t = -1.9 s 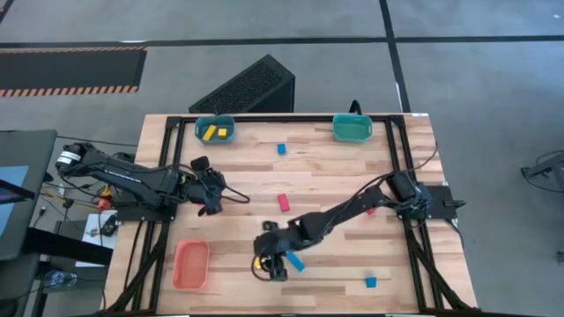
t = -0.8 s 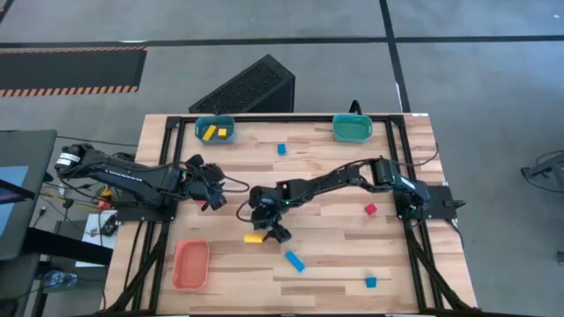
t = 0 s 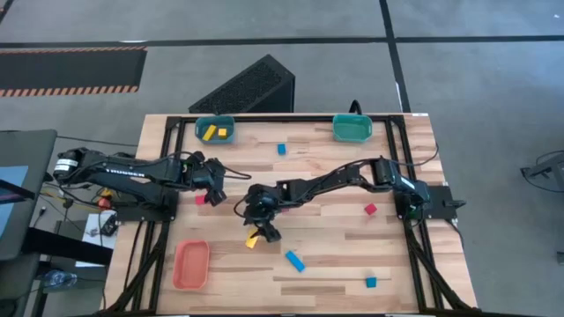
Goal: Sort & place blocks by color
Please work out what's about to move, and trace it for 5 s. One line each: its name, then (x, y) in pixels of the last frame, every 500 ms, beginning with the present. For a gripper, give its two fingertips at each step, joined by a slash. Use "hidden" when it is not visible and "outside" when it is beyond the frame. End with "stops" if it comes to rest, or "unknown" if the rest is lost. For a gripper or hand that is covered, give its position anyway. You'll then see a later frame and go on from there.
long yellow block: (252, 237) (257, 240) (254, 233) (244, 219) (234, 187) (227, 148) (229, 131) (233, 120) (233, 111) (234, 102) (230, 103)
robot's left gripper: (218, 173)/(223, 182) (219, 173)/(223, 182) (218, 170)/(223, 179) (221, 149)/(227, 157) (193, 141)/(201, 145) (199, 134)/(207, 137) (220, 121)/(227, 122) (237, 109)/(240, 109) (248, 98)/(249, 97) (247, 92)/(247, 92) (237, 84)/(238, 84)
robot's right gripper: (251, 239)/(244, 226) (258, 244)/(250, 232) (262, 244)/(255, 232) (254, 232)/(251, 227) (233, 192)/(232, 186) (226, 151)/(226, 144) (234, 142)/(234, 135) (238, 117)/(240, 110) (245, 105)/(248, 99) (245, 100)/(249, 93) (251, 108)/(257, 99)

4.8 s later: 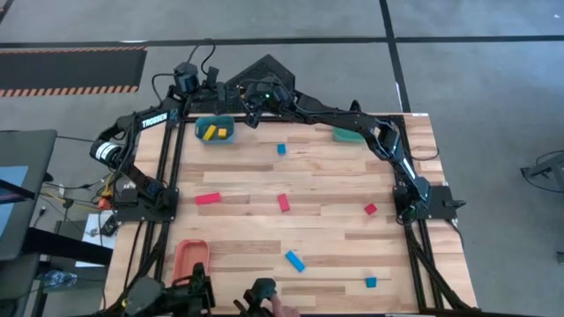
long yellow block: (234, 96) (223, 114) (211, 131) (209, 132) (207, 133) (207, 133) (207, 133) (207, 133) hidden hidden (207, 133)
blue cube: (281, 149) (281, 149) (281, 149) (281, 149) (280, 150) (276, 153) (271, 157) (268, 160) (266, 161) hidden (257, 168)
robot's left gripper: (245, 89)/(245, 89) (219, 108)/(223, 108) (205, 121)/(213, 123) (220, 122)/(226, 123) (228, 114)/(233, 116) (231, 106)/(236, 109) (242, 117)/(244, 121) (259, 129)/(260, 135) (267, 149)/(270, 157) (264, 151)/(272, 161) (264, 158)/(268, 162)
robot's right gripper: (245, 100)/(249, 93) (266, 124)/(271, 116) (268, 131)/(274, 124) (277, 150)/(284, 140) (276, 148)/(288, 144) (283, 156)/(290, 154) (277, 169)/(281, 165) (278, 144)/(281, 140) (305, 149)/(307, 147) (313, 164)/(315, 162) (308, 166)/(310, 164)

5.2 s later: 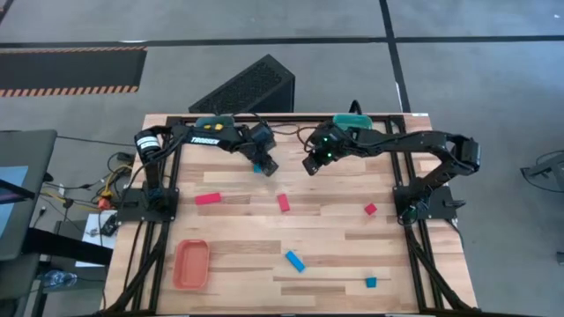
blue cube: (257, 168) (257, 168) (257, 168) (260, 167) (273, 154) hidden hidden hidden (347, 134) hidden (347, 134)
robot's left gripper: (272, 163)/(272, 164) (273, 140)/(274, 142) (259, 162)/(260, 174) (256, 164)/(257, 171) (270, 154)/(270, 158) (292, 147)/(291, 154) (293, 140)/(293, 147) (273, 130)/(276, 140) (266, 137)/(271, 146) (282, 149)/(288, 156) (275, 150)/(279, 160)
robot's right gripper: (302, 163)/(304, 161) (299, 159)/(301, 157) (298, 161)/(300, 160) (298, 160)/(300, 159) (297, 158)/(301, 158) (289, 147)/(298, 148) (292, 144)/(295, 145) (339, 129)/(343, 129) (342, 128)/(353, 127) (323, 139)/(333, 133) (299, 201)/(308, 192)

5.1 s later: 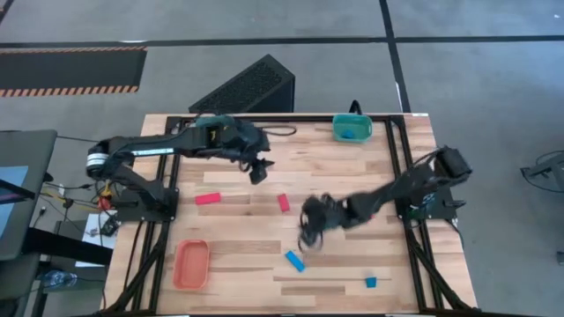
long blue block: (294, 261) (294, 261) hidden hidden hidden (310, 209) (334, 185) hidden (354, 129) stops
robot's left gripper: (270, 151)/(274, 162) (265, 184)/(267, 195) (257, 200)/(258, 212) (240, 187)/(243, 199) (227, 177)/(232, 188) (230, 177)/(236, 187) (245, 174)/(251, 185) (263, 148)/(269, 157) (253, 128)/(260, 134) (253, 120)/(260, 125) (252, 109)/(260, 114)
robot's right gripper: (297, 225)/(304, 213) (300, 269)/(308, 256) (292, 267)/(300, 255) (299, 257)/(301, 254) (304, 240)/(306, 236) (303, 215)/(306, 212) (340, 180)/(344, 178) (354, 134)/(358, 133) (355, 135)/(357, 132) (352, 128)/(354, 123) (351, 129)/(354, 124)

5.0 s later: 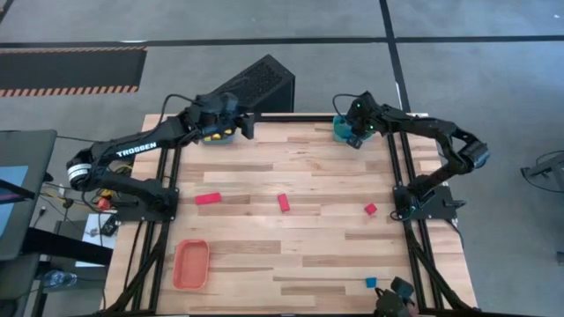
blue cube: (371, 282) (371, 282) (371, 282) (371, 282) (371, 282) (371, 282) hidden hidden (362, 268) hidden hidden
robot's left gripper: (253, 109)/(260, 114) (245, 107)/(252, 113) (233, 118)/(238, 127) (233, 161)/(234, 170) (228, 162)/(230, 171) (228, 167)/(230, 177) (226, 168)/(229, 177) (226, 164)/(229, 174) (225, 164)/(228, 174) (218, 147)/(225, 155) (217, 136)/(225, 140)
robot's right gripper: (351, 129)/(354, 124) (353, 130)/(362, 121) (344, 157)/(354, 153) (349, 234)/(359, 232) (365, 270)/(376, 265) (368, 280)/(380, 278) (366, 281)/(383, 278) (360, 286)/(378, 281) (361, 275)/(367, 272) (344, 198)/(349, 195) (348, 140)/(353, 137)

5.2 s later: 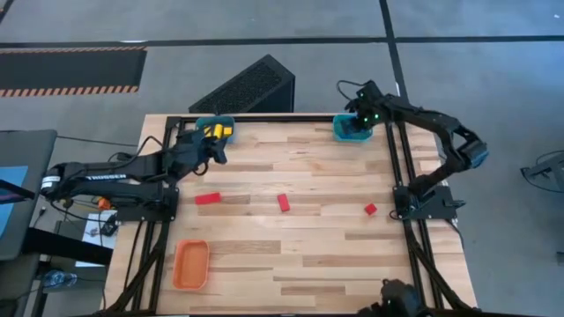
red cube: (370, 209) (370, 209) (370, 209) (370, 209) (370, 209) (370, 209) (369, 208) (342, 190) (297, 156) (286, 146) (285, 151)
robot's left gripper: (218, 137)/(226, 138) (223, 133)/(232, 134) (226, 140)/(234, 142) (231, 154)/(238, 158) (233, 157)/(239, 163) (233, 155)/(239, 162) (232, 151)/(238, 158) (231, 147)/(238, 154) (234, 131)/(241, 140) (248, 139)/(253, 155) (277, 143)/(278, 160)
robot's right gripper: (348, 128)/(353, 126) (345, 133)/(357, 128) (338, 127)/(350, 122) (339, 150)/(352, 142) (346, 190)/(358, 181) (366, 216)/(378, 205) (367, 215)/(375, 207) (340, 204)/(344, 201) (289, 152)/(291, 150) (285, 143)/(286, 144) (282, 150)/(282, 150)

